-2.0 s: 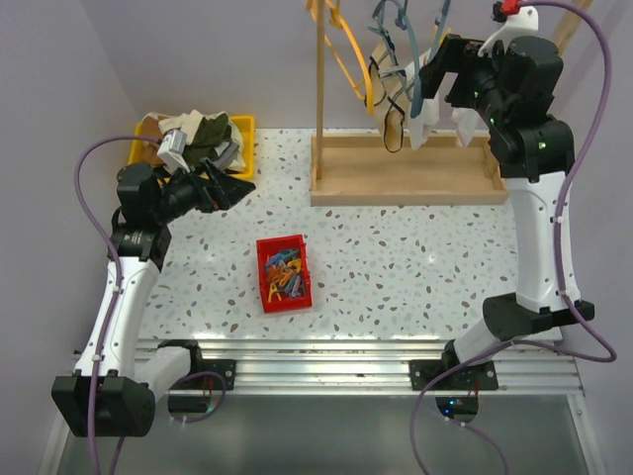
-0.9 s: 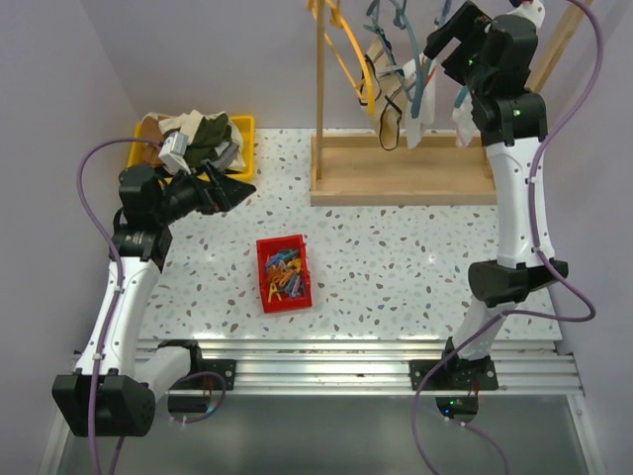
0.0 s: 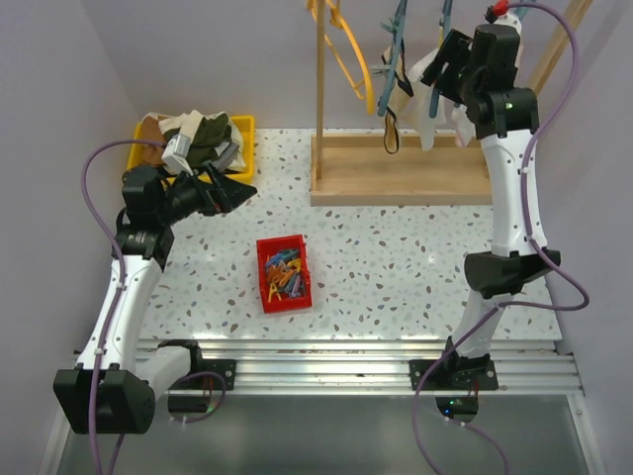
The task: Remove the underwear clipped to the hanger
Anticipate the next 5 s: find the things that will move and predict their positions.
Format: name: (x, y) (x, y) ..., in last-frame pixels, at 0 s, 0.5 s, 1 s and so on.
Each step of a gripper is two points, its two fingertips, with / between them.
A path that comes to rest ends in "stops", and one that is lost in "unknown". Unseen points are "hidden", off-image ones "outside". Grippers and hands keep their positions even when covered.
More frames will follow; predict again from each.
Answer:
blue-grey hanger: (441, 57) (449, 57) (450, 54) (446, 46) (450, 62) (463, 98) (444, 191) (413, 247) (407, 255) (407, 255) (413, 251)
white underwear: (428, 99) (433, 98) (430, 97) (424, 95) (427, 121) (437, 168) (429, 247) (404, 297) (399, 305) stops
yellow clothespin: (441, 39) (449, 39) (446, 36) (438, 32) (437, 53) (446, 95) (421, 189) (386, 248) (379, 257) (380, 257) (386, 251)
orange clothespin: hidden hidden hidden (446, 64) (455, 89) (471, 140) (457, 231) (427, 278) (421, 285) (423, 285) (427, 280)
robot's left gripper: (235, 191)/(255, 189) (237, 194)/(256, 191) (237, 195)/(256, 192) (237, 193)/(256, 190) (238, 193)/(256, 190) (241, 194)/(258, 191) (270, 224)/(284, 225) (320, 261)/(339, 259) (360, 250)/(389, 250) (357, 252)/(387, 250) (352, 271)/(362, 270)
robot's right gripper: (428, 71)/(455, 84) (439, 88)/(457, 92) (446, 93)/(452, 94) (444, 78)/(451, 78) (453, 64)/(460, 64) (463, 141)/(470, 142) (466, 241)/(472, 241) (426, 291)/(431, 292) (423, 294)/(428, 295) (425, 294)/(429, 295) (431, 286)/(436, 288)

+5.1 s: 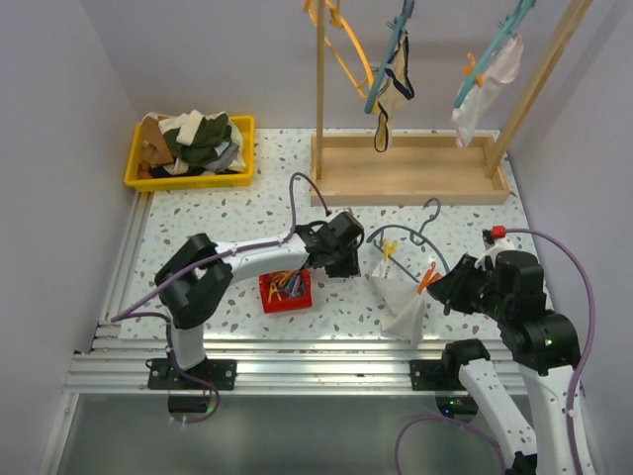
blue-grey hanger: (414, 249) (414, 249) (413, 249) (413, 248) (413, 248) (413, 247) (413, 247) (411, 249) (414, 249) (432, 244) (435, 242)
yellow clothespin: (388, 249) (387, 250) (380, 251) (376, 249) (377, 246) (378, 246) (378, 246) (370, 253) (367, 255) (358, 250) (340, 245)
orange clothespin: (428, 278) (428, 278) (427, 277) (429, 274) (429, 274) (430, 274) (430, 274) (429, 276) (431, 276) (443, 273) (444, 271)
robot's left gripper: (349, 274)/(359, 273) (377, 236)/(400, 232) (362, 253)/(383, 251) (344, 263)/(359, 260) (345, 262)/(376, 250) (356, 258)/(383, 239) (367, 260)/(391, 239) (376, 256)/(381, 251) (372, 256)/(377, 251) (372, 248)/(375, 242) (342, 235)/(347, 230)
robot's right gripper: (430, 286)/(435, 287) (430, 286)/(434, 287) (430, 284)/(435, 286) (435, 281)/(439, 283) (435, 281)/(439, 282) (435, 281)/(440, 282) (436, 281)/(440, 282) (435, 282)/(440, 283) (436, 283)/(441, 284) (447, 283)/(453, 285) (448, 282)/(453, 284)

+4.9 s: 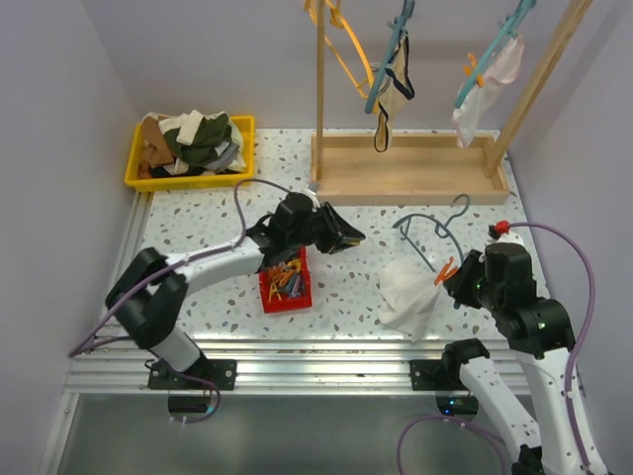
blue-grey hanger: (435, 242) (433, 241) (427, 237) (409, 237) (407, 237) (407, 237) (407, 237) (410, 245) (404, 257) (414, 244) (422, 235)
white underwear: (408, 297) (408, 298) (407, 296) (403, 297) (403, 297) (403, 297) (403, 297) (399, 296) (392, 297) (395, 292) (408, 291)
yellow clothespin: (351, 241) (292, 260) (284, 265) (289, 257) (289, 257) hidden hidden hidden hidden hidden hidden
orange clothespin: (445, 271) (442, 270) (439, 265) (425, 265) (422, 266) (422, 266) (419, 267) (405, 266) (390, 267) (404, 260) (418, 260)
robot's left gripper: (359, 241)/(363, 236) (294, 251)/(301, 248) (273, 255)/(306, 248) (335, 242)/(365, 239) (402, 239)/(428, 249) (417, 247)/(437, 261) (422, 260)/(428, 265) (411, 253)/(416, 256) (379, 254)/(384, 255) (372, 247)/(400, 246) (381, 269)/(403, 254)
robot's right gripper: (448, 282)/(453, 284) (444, 281)/(449, 283) (441, 275)/(446, 277) (430, 274)/(435, 275) (427, 274)/(432, 275) (427, 274)/(432, 275) (427, 274)/(432, 275) (419, 273)/(423, 276) (417, 277)/(419, 282) (427, 268)/(431, 271) (451, 262)/(456, 262)

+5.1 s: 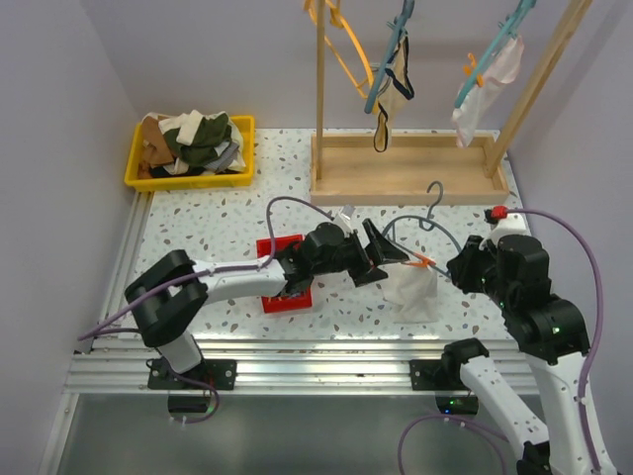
blue-grey hanger: (422, 235) (417, 236) (417, 237) (416, 237) (415, 237) (417, 236) (420, 236) (422, 235) (420, 235) (426, 205) (460, 108)
orange clothespin: (419, 261) (414, 266) (413, 268) (413, 271) (413, 274) (414, 267) (401, 270) (320, 254) (291, 268) (286, 269) (286, 269)
robot's left gripper: (387, 274)/(407, 257) (410, 282)/(420, 255) (418, 288)/(428, 260) (414, 289)/(420, 267) (417, 287)/(420, 267) (422, 272)/(423, 270) (410, 275)/(410, 272) (327, 258)/(330, 256) (283, 273)/(293, 269) (272, 262)/(306, 252) (274, 252)/(307, 242)
robot's right gripper: (449, 263)/(455, 263) (445, 269)/(450, 269) (444, 270)/(449, 270) (444, 270)/(449, 270) (443, 270)/(449, 270) (443, 269)/(449, 269) (447, 267)/(452, 268) (447, 267)/(452, 268) (444, 266)/(450, 266) (454, 244)/(460, 244) (482, 163)/(490, 163)

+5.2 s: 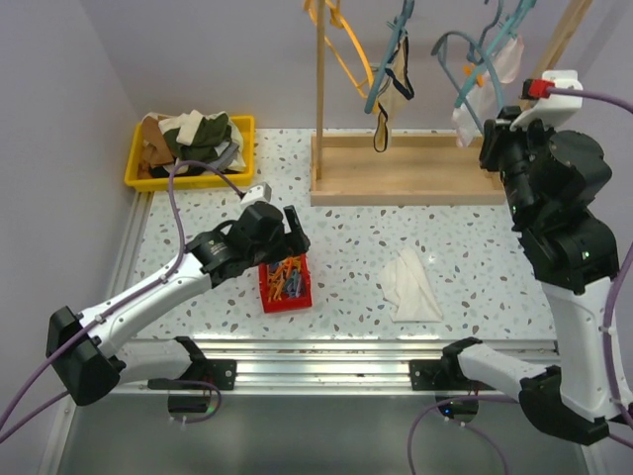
blue-grey hanger: (474, 67) (454, 39) (445, 37) (445, 43) stops
white underwear: (410, 287) (410, 287) (410, 287) (410, 287) (410, 287) (408, 287) (388, 291) (280, 209) (237, 155) (236, 150) (241, 151)
robot's left gripper: (273, 251)/(307, 242) (273, 250)/(306, 240) (270, 251)/(304, 241) (286, 246)/(318, 240) (382, 257)/(414, 268) (389, 274)/(416, 291) (391, 283)/(391, 283) (276, 178)/(277, 178) (226, 128)/(227, 128) (242, 164)/(243, 164) (228, 133)/(256, 121)
robot's right gripper: (488, 121)/(496, 120) (449, 65)/(456, 65) (452, 69)/(461, 69) (455, 135)/(501, 143) (448, 249)/(489, 262) (460, 258)/(502, 273) (460, 260)/(495, 272) (442, 257)/(470, 265) (435, 258)/(458, 264) (436, 254)/(458, 260) (428, 249)/(466, 260)

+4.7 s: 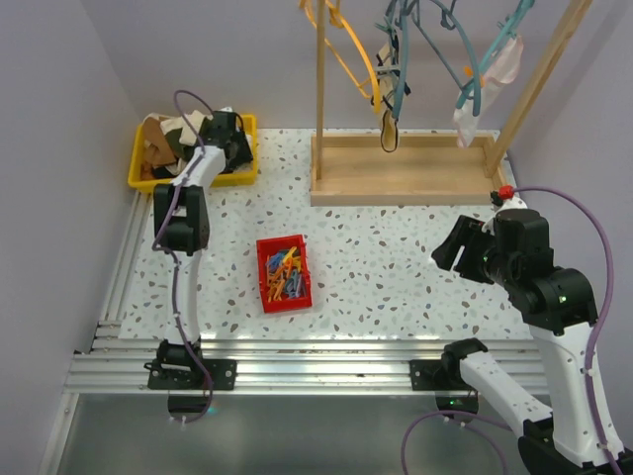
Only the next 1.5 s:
robot's left gripper: (239, 162)/(251, 159) (224, 114)/(254, 103) (233, 157)/(256, 153) (237, 173)/(253, 188)
robot's right gripper: (434, 253)/(459, 261) (426, 247)/(463, 257) (413, 229)/(449, 232) (416, 232)/(446, 230)

